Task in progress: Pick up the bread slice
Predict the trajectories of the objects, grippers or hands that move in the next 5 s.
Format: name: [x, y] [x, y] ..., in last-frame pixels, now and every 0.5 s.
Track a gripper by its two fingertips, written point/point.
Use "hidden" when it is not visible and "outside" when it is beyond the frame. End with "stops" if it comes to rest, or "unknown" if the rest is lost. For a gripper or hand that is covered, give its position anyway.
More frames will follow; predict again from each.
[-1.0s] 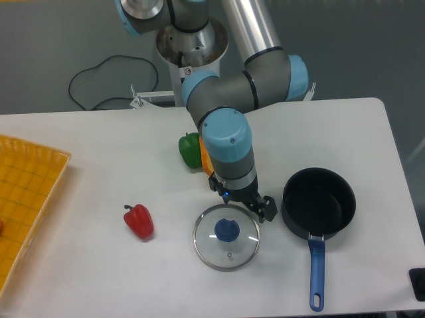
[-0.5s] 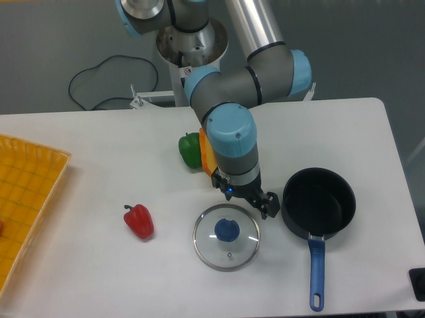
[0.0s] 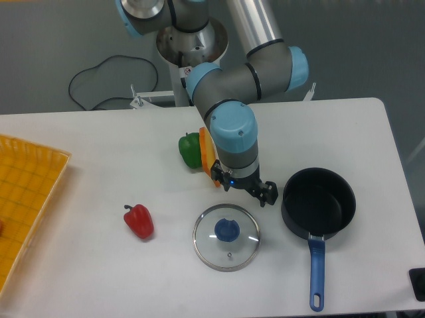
bread slice with orange crust: [211, 158] [211, 158] [211, 158] [211, 158] [211, 158] [210, 158] [209, 158] [209, 158] [208, 161] [209, 164] [221, 169]
gripper: [263, 203]/[230, 188] [260, 195]/[226, 184] [254, 183]/[219, 178] [236, 179]/[200, 177] [222, 169]/[188, 166] [219, 165]/[185, 163] [217, 164]/[189, 162] [213, 164]/[195, 163] [210, 165]/[202, 164] [212, 166]/[204, 165] [218, 168]/[214, 167]

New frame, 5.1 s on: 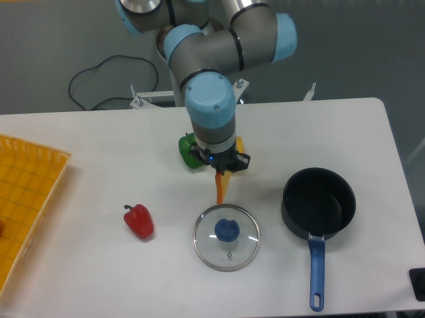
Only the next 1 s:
bread slice with orange crust: [224, 170] [250, 172] [270, 170]
gripper: [224, 172]/[219, 170] [245, 172]/[241, 169] [266, 168]/[262, 165]

